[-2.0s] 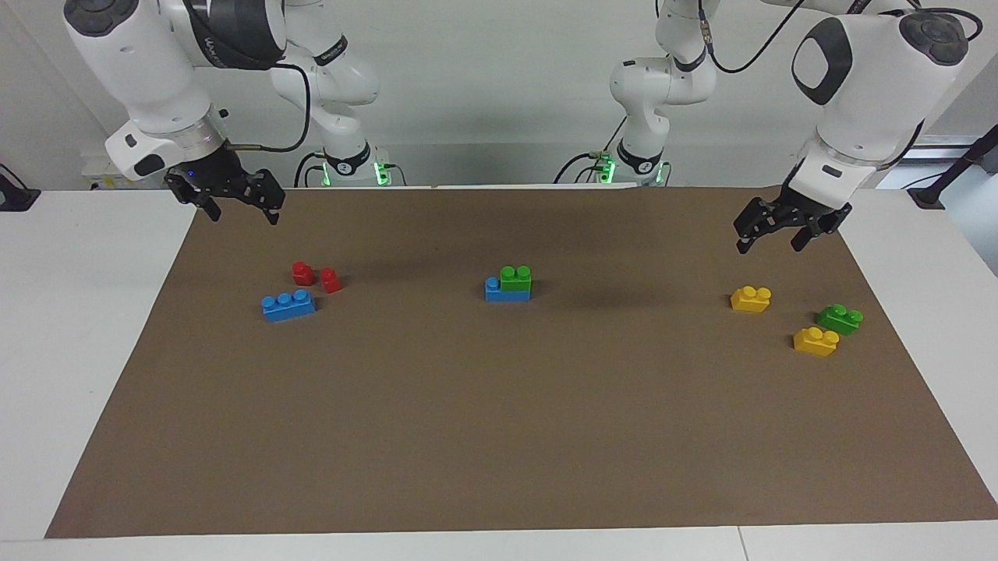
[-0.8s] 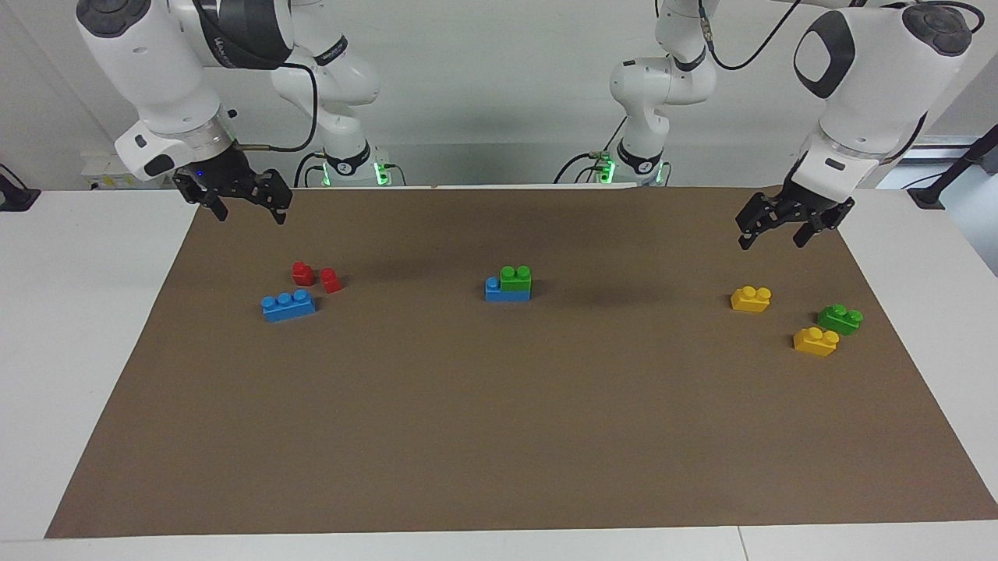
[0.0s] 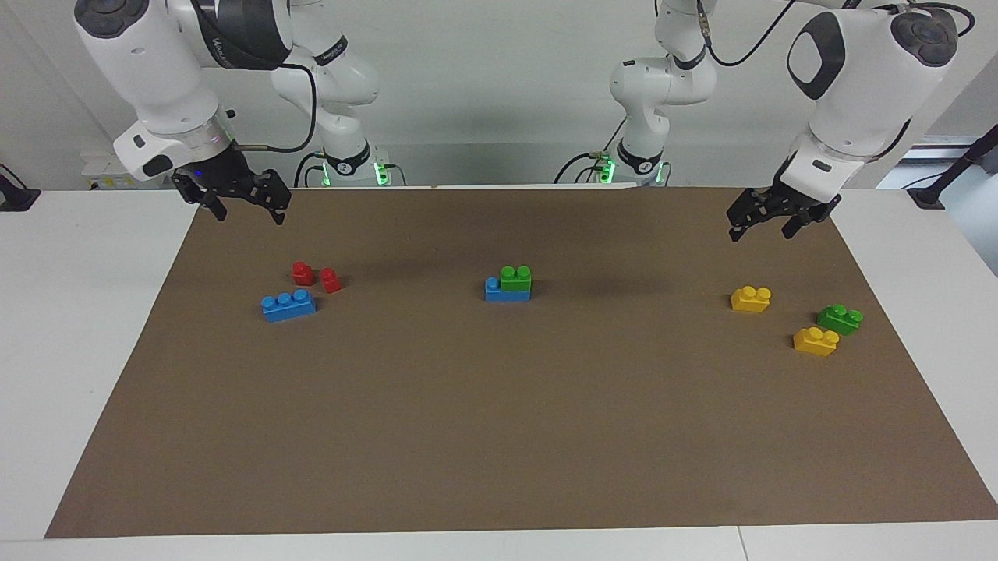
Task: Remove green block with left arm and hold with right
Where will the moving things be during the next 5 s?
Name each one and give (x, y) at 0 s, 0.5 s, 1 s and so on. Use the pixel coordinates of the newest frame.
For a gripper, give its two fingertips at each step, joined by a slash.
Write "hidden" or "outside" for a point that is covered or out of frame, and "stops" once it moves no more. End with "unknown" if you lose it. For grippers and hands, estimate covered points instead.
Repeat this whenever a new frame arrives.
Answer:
robot's left gripper: (738, 237)/(787, 233) (720, 243)/(760, 226) (670, 244)/(693, 213) (626, 247)/(625, 211) (590, 258)/(579, 224) (558, 276)/(545, 245) (545, 286)/(532, 255) (539, 291)/(527, 260) (534, 296)/(523, 265) stops
robot's right gripper: (226, 217)/(279, 221) (235, 219)/(284, 229) (305, 220)/(321, 252) (377, 233)/(377, 272) (406, 241)/(408, 279) (443, 245)/(446, 281) (456, 251)/(458, 286) (470, 258)/(472, 291) (474, 268)/(476, 301) (484, 271)/(486, 303) (494, 273)/(496, 304)

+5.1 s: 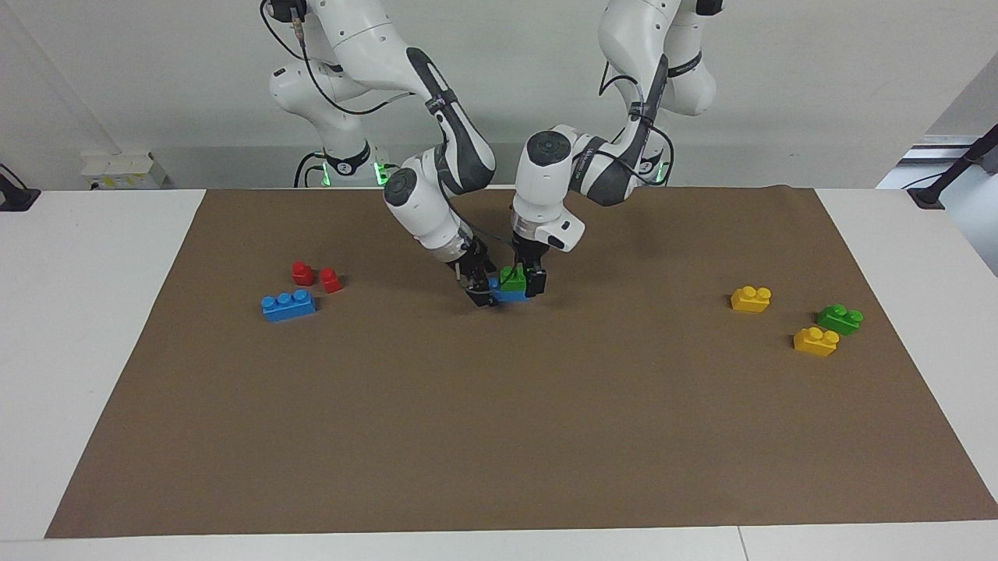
green block: (516, 277) (516, 276) (516, 274) (515, 274) (522, 272) (570, 280) (639, 295) (688, 300) (715, 311) (728, 324) (745, 345)
long blue block: (507, 290) (507, 287) (507, 287) (507, 287) (507, 288) (485, 292) (447, 300) (359, 306) (327, 315) (329, 320) (339, 327)
robot's left gripper: (530, 297)/(519, 265) (530, 296)/(519, 265) (528, 294)/(520, 266) (525, 284)/(522, 272) (527, 281)/(524, 269) (569, 284)/(565, 272) (651, 307)/(647, 294) (703, 312)/(701, 299) (731, 324)/(731, 312) (749, 345)/(749, 333) (762, 357)/(762, 344)
robot's right gripper: (495, 274)/(497, 304) (499, 286)/(499, 298) (499, 286)/(500, 297) (498, 287)/(499, 299) (498, 288)/(499, 299) (498, 287)/(499, 299) (462, 297)/(463, 310) (353, 305)/(354, 319) (318, 316)/(318, 329) (322, 325)/(322, 338) (329, 328)/(329, 341)

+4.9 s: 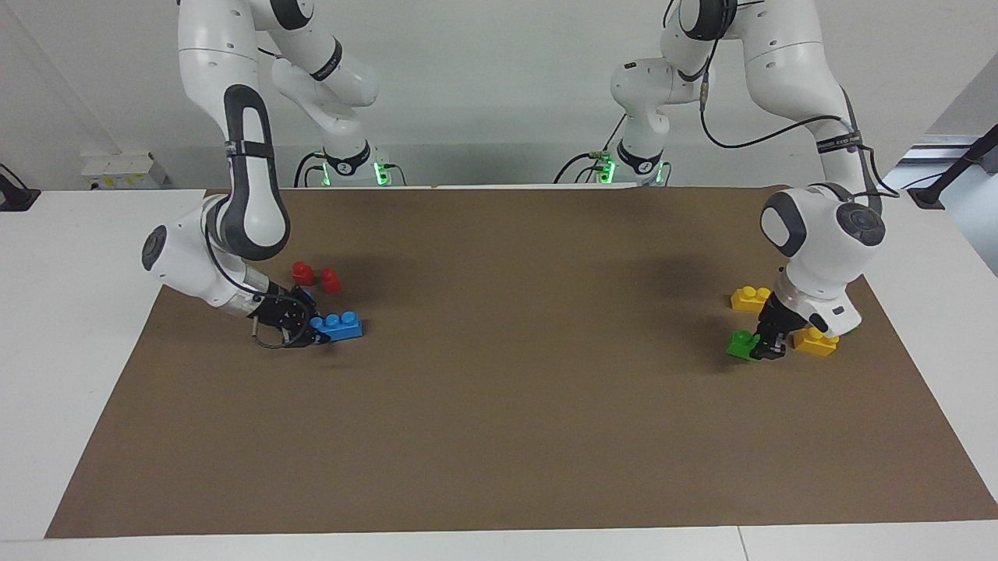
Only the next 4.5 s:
robot's left gripper: (757, 356)/(758, 343) (764, 360)/(764, 348) (763, 363)/(764, 347) (769, 372)/(772, 338) (742, 352)/(763, 321) (744, 315)/(781, 293) (746, 259)/(795, 248) (738, 217)/(787, 211) stops
robot's right gripper: (329, 328)/(329, 341) (337, 328)/(338, 341) (333, 317)/(335, 343) (310, 290)/(315, 318) (258, 261)/(285, 287) (220, 230)/(269, 238) (215, 212)/(268, 216) (203, 209)/(257, 215) stops

